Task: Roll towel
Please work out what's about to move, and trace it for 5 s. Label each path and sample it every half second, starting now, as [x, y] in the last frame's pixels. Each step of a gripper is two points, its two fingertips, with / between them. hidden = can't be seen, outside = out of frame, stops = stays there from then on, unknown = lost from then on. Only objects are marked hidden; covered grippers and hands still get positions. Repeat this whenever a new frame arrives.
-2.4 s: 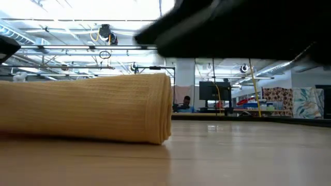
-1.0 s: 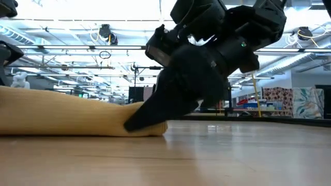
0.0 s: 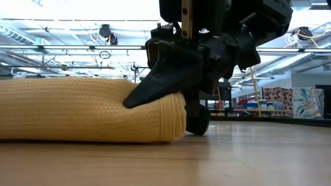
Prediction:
yellow waffle-weave towel: [83, 110] [85, 112] [90, 110] [82, 110] [78, 112] [78, 113] [84, 116] [85, 113] [85, 113] [83, 113] [81, 114]
robot's left gripper: outside [30, 111]/outside [14, 137]/[11, 139] [12, 93]/[8, 93] outside [12, 108]/[7, 108] [7, 68]/outside outside outside outside outside
robot's right gripper: [139, 134]/[141, 141] [141, 133]/[143, 140] [149, 89]/[149, 105] [168, 17]/[153, 31] [142, 125]/[146, 100] [129, 136]/[138, 126] [140, 145]/[141, 148] [143, 137]/[145, 144] [142, 140]/[145, 146] [140, 124]/[145, 139] [184, 66]/[170, 70]

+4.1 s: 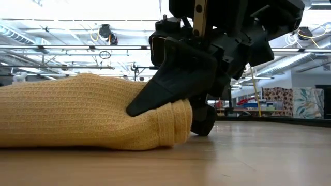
yellow waffle-weave towel: [85, 113] [83, 113] [81, 114] [79, 114] [76, 113] [74, 112] [74, 111] [75, 110] [73, 110] stops
robot's right gripper: [142, 140]/[145, 146] [142, 116]/[146, 134] [179, 53]/[161, 58] [133, 94]/[134, 71] [129, 121]/[133, 100] [134, 135]/[140, 129] [132, 133]/[135, 135] [135, 132]/[137, 138] [139, 123]/[141, 132] [135, 14]/[126, 33] [101, 61]/[102, 62]

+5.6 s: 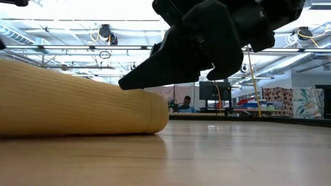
yellow waffle-weave towel: [70, 105] [68, 105] [71, 108] [77, 112] [82, 115] [85, 117] [85, 115] [86, 117] [88, 120] [87, 118] [87, 121]
robot's right gripper: [120, 81]/[121, 81] [127, 96]/[128, 98] [135, 102]/[134, 108] [154, 104]/[153, 107] [168, 121]/[167, 124] [170, 126]/[169, 129] [169, 127]/[169, 131] [170, 129]/[171, 133] [165, 112]/[165, 120] [133, 33]/[129, 52] [94, 67]/[94, 67]

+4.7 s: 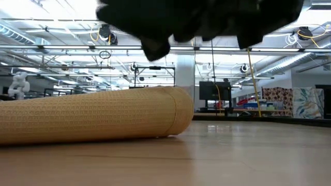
yellow waffle-weave towel: [87, 117] [87, 122] [86, 123] [87, 125] [86, 122] stops
robot's left gripper: outside outside [23, 34]/[22, 34] [50, 114]/[50, 114] [85, 3]/[85, 3] outside [143, 28]/[143, 28] [131, 51]/[131, 51] [111, 54]/[111, 53] [104, 58]/[104, 58] [96, 53]/[96, 53]
robot's right gripper: outside/[100, 15] [97, 103]/[97, 103] [98, 109]/[98, 109] [98, 108]/[98, 108] [113, 32]/[113, 32] [188, 14]/[188, 14] [236, 46]/[236, 46] [256, 61]/[256, 61] [255, 63]/[255, 63] [258, 54]/[258, 54] [268, 45]/[268, 45]

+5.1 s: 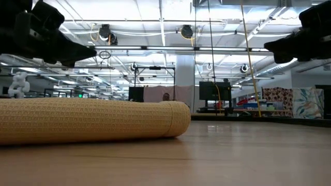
robot's left gripper: [95, 53]/[94, 53] [82, 50]/[81, 50] [75, 45]/[75, 45] [74, 35]/[74, 35] [78, 41]/[78, 41] [79, 43]/[79, 43] [77, 42]/[77, 42] [75, 40]/[75, 40] stops
robot's right gripper: [266, 46]/[266, 46] [260, 48]/[260, 48] [261, 48]/[261, 48] [264, 48]/[264, 48] [262, 49]/[262, 49] [261, 49]/[261, 49] [258, 50]/[258, 50] stops

